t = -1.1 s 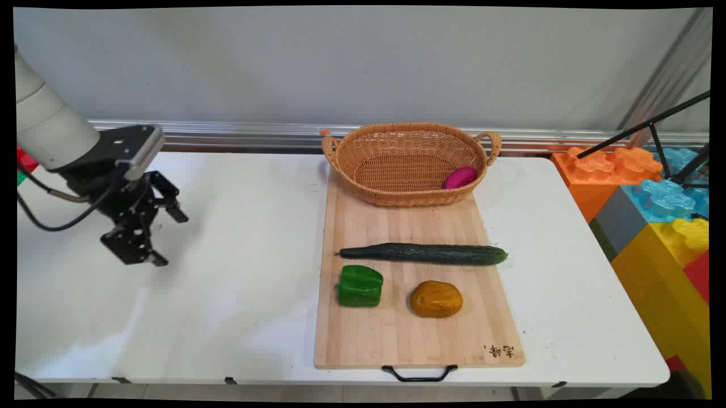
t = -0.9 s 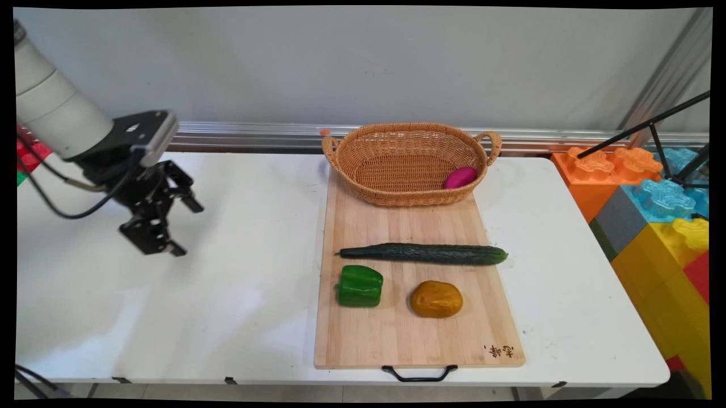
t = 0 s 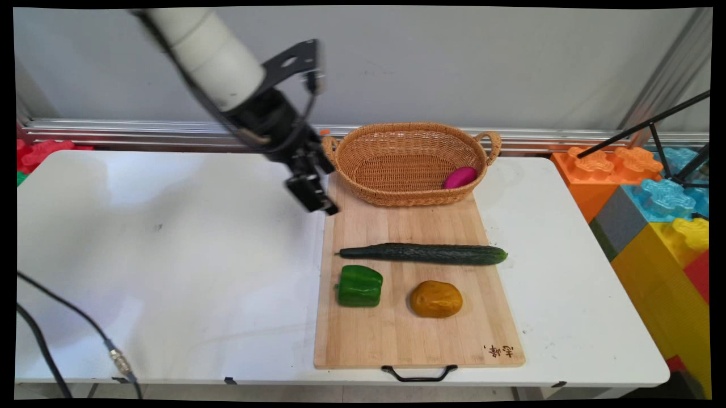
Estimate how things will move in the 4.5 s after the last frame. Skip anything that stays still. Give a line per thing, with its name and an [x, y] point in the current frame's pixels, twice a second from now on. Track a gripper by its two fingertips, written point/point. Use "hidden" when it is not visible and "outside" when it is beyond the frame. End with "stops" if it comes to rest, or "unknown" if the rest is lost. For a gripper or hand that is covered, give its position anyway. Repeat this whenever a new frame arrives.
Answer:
long green cucumber: [422, 254] [422, 254] [422, 254] [422, 254] [431, 243] [446, 226] [460, 209] [471, 157] [456, 126] [440, 117]
black robot gripper: [335, 212]/[331, 171] [383, 224]/[375, 184] [403, 250]/[395, 212] [410, 261]/[406, 225] [421, 253]/[418, 222] [436, 236]/[432, 211] [451, 220]/[446, 200] [459, 169]/[455, 151] [450, 138]/[444, 121] [437, 128]/[430, 113]

